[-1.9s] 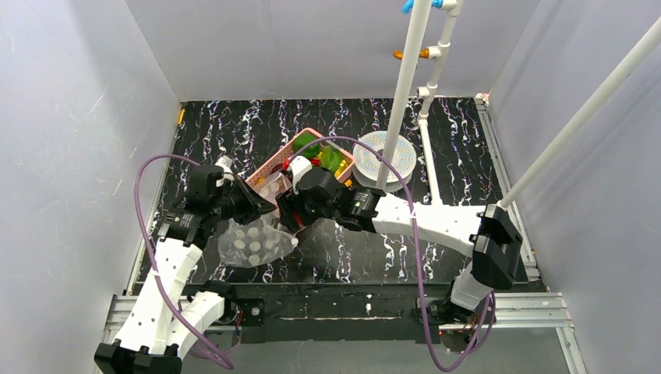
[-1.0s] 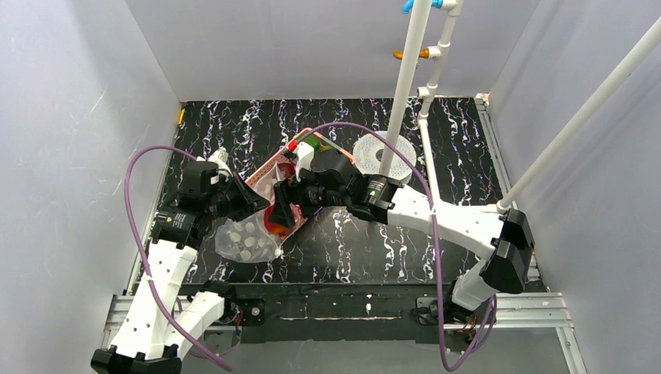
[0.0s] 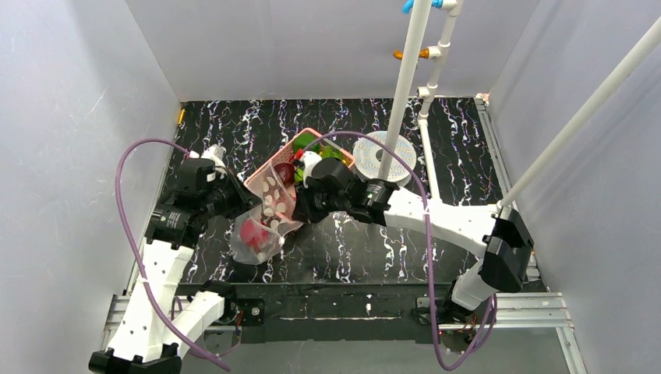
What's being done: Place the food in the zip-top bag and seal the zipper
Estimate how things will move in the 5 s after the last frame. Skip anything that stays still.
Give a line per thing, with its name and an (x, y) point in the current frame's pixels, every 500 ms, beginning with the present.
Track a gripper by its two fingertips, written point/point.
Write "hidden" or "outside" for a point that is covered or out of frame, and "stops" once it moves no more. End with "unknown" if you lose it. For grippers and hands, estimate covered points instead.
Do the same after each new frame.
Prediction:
clear dotted zip-top bag: (263, 217) (243, 210) (232, 215) (231, 218) (234, 219) (234, 219) (234, 219) (234, 219) (235, 219) (236, 219) (240, 216)
red peach: (254, 235) (247, 230) (228, 235) (224, 237) (222, 237) (222, 237) (222, 237) (222, 237) (224, 236) stops
green bell pepper: (307, 146) hidden hidden hidden hidden hidden hidden (286, 162) (288, 200) (265, 223) (260, 207)
robot's left gripper: (260, 199)/(260, 199) (227, 202)/(227, 202) (221, 204)/(221, 204) (224, 206)/(224, 206) (230, 205)/(230, 205) (231, 204)/(231, 204) (233, 204)/(233, 204) (233, 204)/(233, 204) (240, 203)/(240, 203) stops
robot's right gripper: (292, 216)/(294, 215) (250, 197)/(254, 194) (251, 195)/(273, 179) (280, 153)/(309, 137) (297, 148)/(319, 130) (296, 153)/(314, 138) (296, 147)/(307, 139) (292, 152)/(304, 143) (298, 206)/(308, 195) (267, 226)/(274, 217) (267, 206)/(279, 199)

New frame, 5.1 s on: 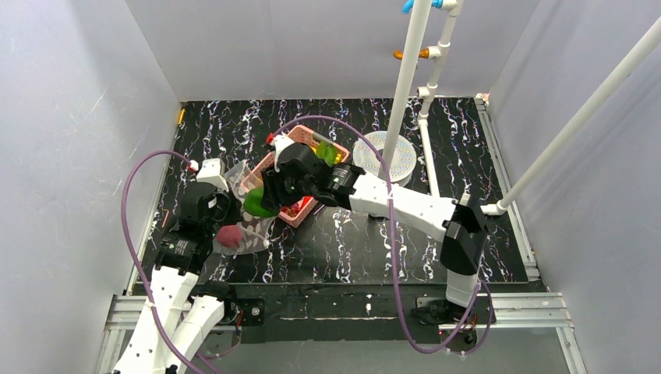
red peach: (229, 237) (231, 237) (234, 239) (235, 243) (226, 246) stops
green bell pepper: (260, 202) (248, 188) (246, 192) (245, 216) (235, 223) stops
round light green vegetable: hidden hidden hidden hidden hidden (302, 175) hidden hidden hidden hidden (278, 183)
robot's left gripper: (239, 201)/(239, 201) (240, 201)/(240, 201) (240, 201)/(240, 201) (236, 200)/(236, 200) (224, 206)/(224, 206) stops
robot's right gripper: (263, 202)/(276, 196) (247, 188)/(260, 182) (236, 186)/(257, 175) (240, 189)/(265, 173) (269, 180)/(297, 163) (285, 173)/(313, 160) (292, 175)/(314, 157) (294, 182)/(313, 162) (297, 183)/(312, 166) (292, 169)/(311, 152) (264, 198)/(281, 184)

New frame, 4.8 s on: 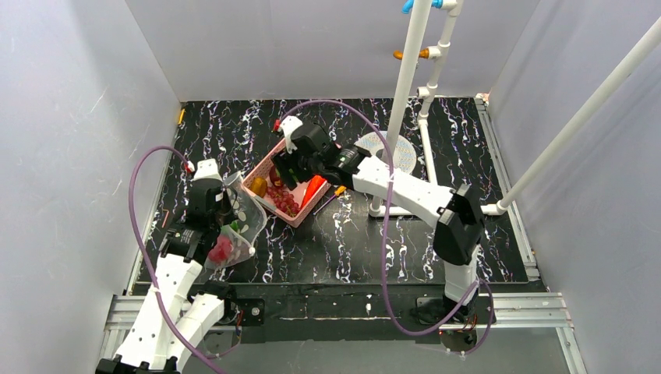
clear dotted zip-top bag: (233, 223) (236, 224) (244, 229) (253, 236) (254, 236) (256, 234) (258, 230) (259, 224) (251, 216) (223, 211) (233, 231)
red peach: (221, 248) (222, 247) (236, 251) (255, 257) (254, 259) (253, 260) (250, 260) (267, 250) (271, 239) (227, 242) (220, 262)
green bell pepper: (231, 223) (235, 225) (245, 230) (256, 236) (256, 237) (251, 238) (249, 238) (254, 232) (250, 223) (219, 215) (227, 241)
round light green vegetable: (292, 169) (261, 198) (251, 207) (253, 205) (256, 223) (255, 231) (254, 230) (261, 227) (259, 224) (231, 225) (239, 241)
robot's left gripper: (225, 205)/(225, 205) (224, 204)/(224, 204) (234, 201)/(234, 201) (245, 208)/(245, 208) (245, 209)/(245, 209) (245, 210)/(245, 210) (245, 209)/(245, 209) (245, 208)/(245, 208) (232, 218)/(232, 218) (208, 208)/(208, 208) (220, 211)/(220, 211)
robot's right gripper: (283, 179)/(303, 163) (246, 212)/(258, 202) (247, 214)/(263, 207) (249, 213)/(266, 203) (248, 214)/(268, 201) (263, 206)/(284, 190) (276, 216)/(290, 207) (262, 194)/(262, 194) (253, 202)/(253, 202) (238, 186)/(241, 183) (251, 182)/(270, 170)

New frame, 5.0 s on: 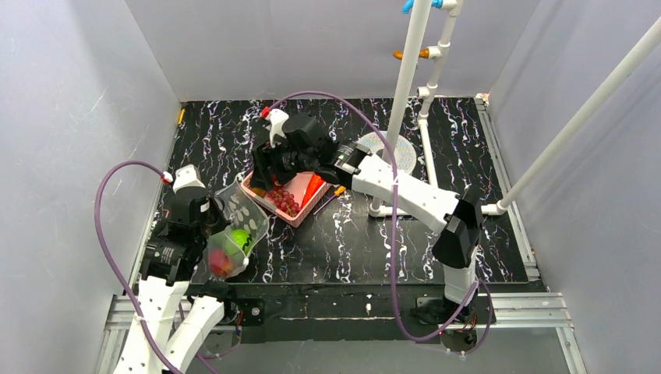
clear dotted zip-top bag: (233, 231) (237, 222) stops
red peach: (220, 262) (224, 258) (225, 255) (225, 255) (225, 255) (224, 255) (223, 255) (222, 254) (220, 254) (219, 254) (220, 248)
green bell pepper: (227, 241) (227, 231) (229, 229) (229, 229) (229, 229) (229, 230) (228, 231) (228, 232) (227, 232) (227, 232) (229, 223)
dark red apple: (280, 175) (280, 175) (280, 175) (280, 175) (281, 158) (277, 164) (270, 187) (262, 210) (257, 218) stops
robot's left gripper: (220, 211)/(220, 211) (221, 201)/(221, 201) (220, 196)/(220, 196) (222, 195)/(222, 195) (223, 195)/(223, 195) (225, 196)/(225, 196) stops
robot's right gripper: (250, 182)/(269, 170) (277, 148)/(303, 140) (277, 171)/(301, 165) (270, 178)/(293, 174) (275, 174)/(296, 170) (261, 162)/(284, 152) (239, 193)/(261, 181) (238, 199)/(264, 184) (247, 197)/(274, 182) (275, 220)/(289, 212) (269, 208)/(271, 207)

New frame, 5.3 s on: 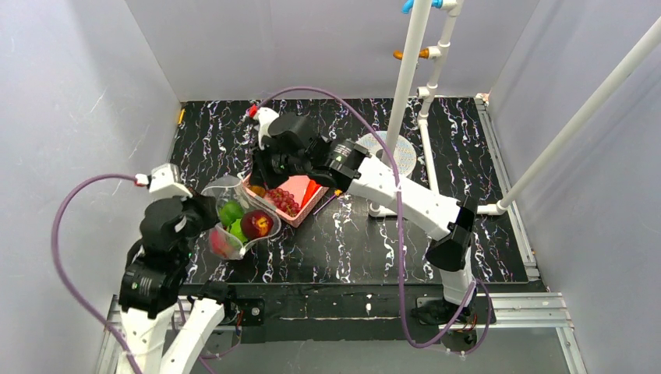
clear dotted zip-top bag: (239, 219) (238, 229) (238, 229) (239, 226) (241, 213) (239, 223) (244, 224) (225, 217) (231, 218) (238, 228) (237, 226)
red peach: (222, 242) (218, 243) (218, 243) (229, 240) (268, 232) (254, 246) (259, 245) (231, 242) (239, 242) (244, 252) (244, 252)
green bell pepper: (230, 214) (233, 219) (233, 219) (239, 218) (256, 214) (245, 223) (248, 221) (220, 214) (234, 216) (242, 223) (241, 224)
round light green vegetable: (242, 229) (237, 242) (237, 242) (244, 236) (266, 220) (258, 237) (261, 231) (231, 227) (243, 226) (250, 235) (248, 233)
dark red apple: (257, 224) (251, 244) (251, 244) (248, 240) (235, 231) (242, 241) (248, 247) (234, 241) (244, 242) (248, 251) (247, 249)
robot's left gripper: (212, 197)/(212, 197) (218, 204)/(218, 204) (220, 206)/(220, 206) (220, 207)/(220, 207) (213, 205)/(213, 205) (204, 209)/(204, 209) (215, 225)/(215, 225) (207, 216)/(207, 216) (212, 217)/(212, 217) (217, 219)/(217, 219) (218, 218)/(218, 218)
robot's right gripper: (251, 182)/(251, 182) (276, 227)/(289, 219) (268, 243)/(281, 231) (265, 244)/(265, 244) (240, 196)/(240, 196) (254, 206)/(254, 206) (256, 217)/(256, 217) (250, 203)/(250, 203) (249, 203)/(251, 202) (285, 234)/(305, 212) (265, 254)/(272, 239)

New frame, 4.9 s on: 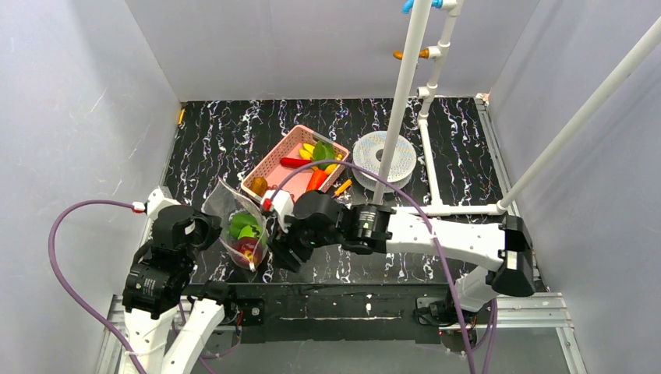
red peach: (244, 252) (244, 252) (244, 252) (244, 255) (246, 259) (242, 261) (230, 264) (224, 258) (240, 252) (243, 254) (237, 261)
green bell pepper: (241, 223) (241, 225) hidden hidden (239, 226) (240, 228) (236, 232) (236, 230) (241, 227) (242, 230) (237, 237)
dark red apple: (248, 249) (246, 250) (247, 253) (244, 247) (240, 239) (236, 238) (228, 241) (228, 228) (239, 214) (238, 209) (229, 213)
robot's left gripper: (218, 217)/(218, 217) (219, 218)/(219, 218) (219, 218)/(219, 218) (221, 219)/(221, 219) (221, 220)/(221, 220) (222, 219)/(222, 219) (212, 221)/(212, 221) (230, 213)/(230, 213) (218, 197)/(218, 197) (222, 213)/(222, 213) (226, 222)/(226, 222)
robot's right gripper: (273, 263)/(283, 242) (241, 243)/(244, 230) (246, 256)/(248, 241) (238, 213)/(247, 198) (228, 194)/(247, 172) (263, 186)/(286, 167) (279, 169)/(306, 156) (277, 184)/(301, 170) (276, 186)/(299, 172) (277, 199)/(298, 185) (281, 210)/(299, 199)

